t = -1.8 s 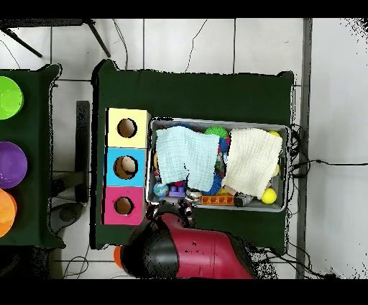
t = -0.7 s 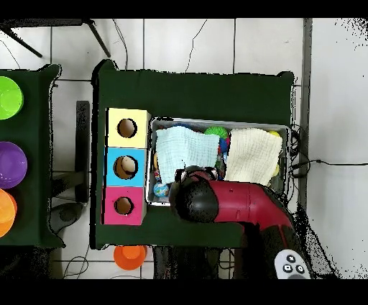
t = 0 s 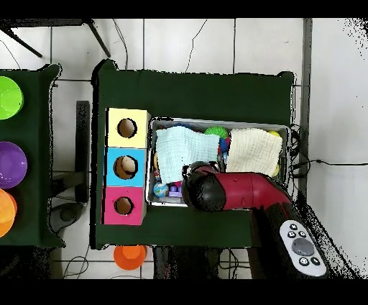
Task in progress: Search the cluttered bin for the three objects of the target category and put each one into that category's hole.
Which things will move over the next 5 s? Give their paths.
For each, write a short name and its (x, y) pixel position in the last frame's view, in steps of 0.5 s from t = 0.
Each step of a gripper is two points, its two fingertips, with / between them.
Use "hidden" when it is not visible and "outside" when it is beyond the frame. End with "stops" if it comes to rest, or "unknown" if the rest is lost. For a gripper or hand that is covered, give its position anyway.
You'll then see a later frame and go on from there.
light blue cloth: (187, 158) (187, 158) (187, 158) (187, 158) (186, 158) (186, 158) (186, 157) (186, 158) (184, 160) (180, 163) (176, 168)
gripper: (195, 165)/(206, 162) (190, 162)/(201, 159) (189, 161)/(199, 158) (186, 161)/(196, 157) (187, 158)/(197, 155) (193, 156)/(193, 156) (193, 155)/(193, 155) (195, 157)/(195, 157) (191, 162)/(191, 162) (180, 163)/(180, 163) (175, 173)/(175, 173)

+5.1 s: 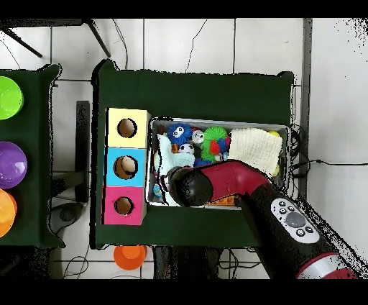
light blue cloth: (175, 170) (171, 174) (169, 175) (170, 175) (170, 175) stops
gripper: (173, 175)/(173, 175) (167, 181)/(167, 181) (165, 181)/(168, 179) (163, 182)/(173, 177) (165, 180)/(175, 175) (168, 176)/(179, 171) (174, 165)/(185, 160) (184, 159)/(194, 154) (194, 157)/(204, 151) (203, 159)/(213, 153) (207, 157)/(217, 151)

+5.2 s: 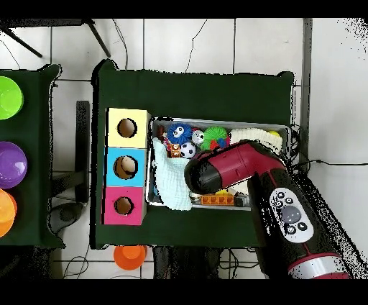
gripper: (209, 157)/(218, 151) (212, 158)/(221, 152) (214, 158)/(223, 152) (215, 158)/(224, 151) (218, 160)/(226, 154) (218, 160)/(227, 154) (218, 160)/(227, 154) (219, 159)/(227, 153) (219, 158)/(227, 152) (222, 155)/(222, 155) (223, 155)/(223, 155)

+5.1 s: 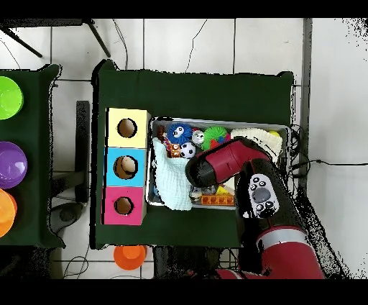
gripper: (223, 155)/(223, 155) (227, 155)/(227, 155) (233, 154)/(233, 154) (233, 154)/(233, 154) (229, 159)/(229, 159) (229, 161)/(229, 161) (225, 163)/(235, 158) (226, 161)/(236, 156) (221, 155)/(231, 150) (220, 153)/(229, 147) (219, 157)/(228, 152)

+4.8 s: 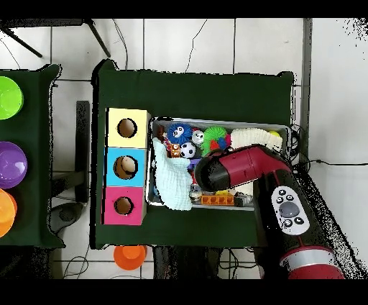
gripper: (219, 155)/(229, 150) (217, 159)/(227, 155) (215, 161)/(224, 156) (210, 164)/(220, 158) (213, 164)/(222, 159) (214, 165)/(223, 159) (217, 167)/(226, 161) (220, 168)/(229, 162) (221, 163)/(229, 157) (223, 158)/(223, 158) (222, 159)/(222, 159)

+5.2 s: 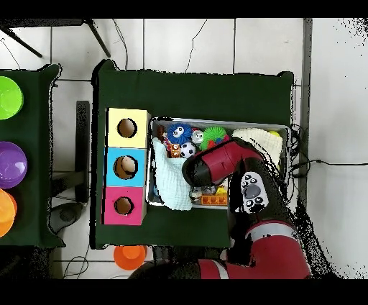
gripper: (222, 159)/(222, 159) (225, 161)/(225, 161) (232, 165)/(232, 165) (232, 164)/(232, 164) (231, 163)/(231, 163) (227, 164)/(233, 161) (225, 166)/(235, 161) (220, 165)/(230, 159) (218, 162)/(228, 156) (219, 164)/(228, 158) (217, 164)/(227, 159)

